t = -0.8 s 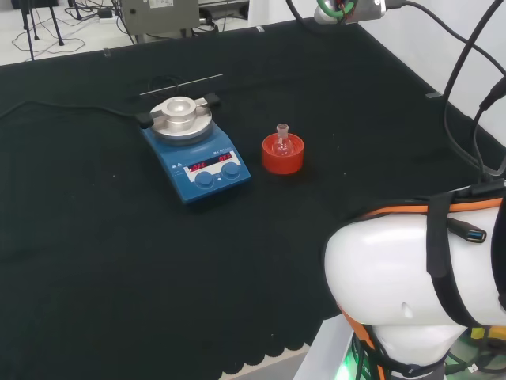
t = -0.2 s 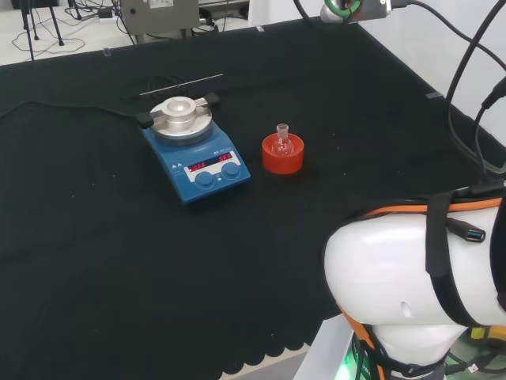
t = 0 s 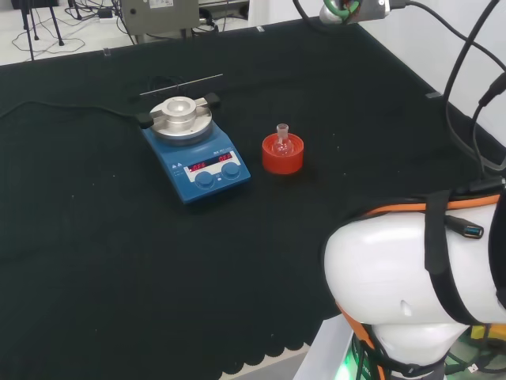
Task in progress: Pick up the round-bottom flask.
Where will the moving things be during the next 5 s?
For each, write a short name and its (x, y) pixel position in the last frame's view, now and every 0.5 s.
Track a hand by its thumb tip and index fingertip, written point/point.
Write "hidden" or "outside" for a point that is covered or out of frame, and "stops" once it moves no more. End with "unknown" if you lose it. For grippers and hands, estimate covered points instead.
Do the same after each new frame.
white and black robot hand: outside outside (292, 2)/(301, 0) (292, 38)/(302, 29) (293, 74)/(303, 58) (290, 91)/(300, 71) (289, 109)/(299, 89) (287, 127)/(296, 103) (284, 136)/(291, 108) (281, 140)/(288, 112) (279, 140)/(286, 116)

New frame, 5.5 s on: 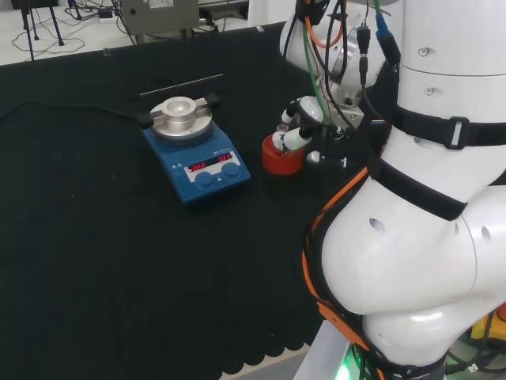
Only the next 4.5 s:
small glass round-bottom flask: (282, 142) (283, 142) (283, 142) (284, 142) (284, 142) (283, 142) (282, 142) (280, 139) (279, 127) (277, 116)
white and black robot hand: (277, 140)/(285, 120) (278, 141)/(285, 121) (278, 141)/(286, 123) (279, 142)/(286, 125) (278, 140)/(286, 124) (277, 139)/(285, 124) (276, 138)/(283, 126) (274, 134)/(280, 123) (272, 122)/(279, 111) (270, 111)/(277, 100)

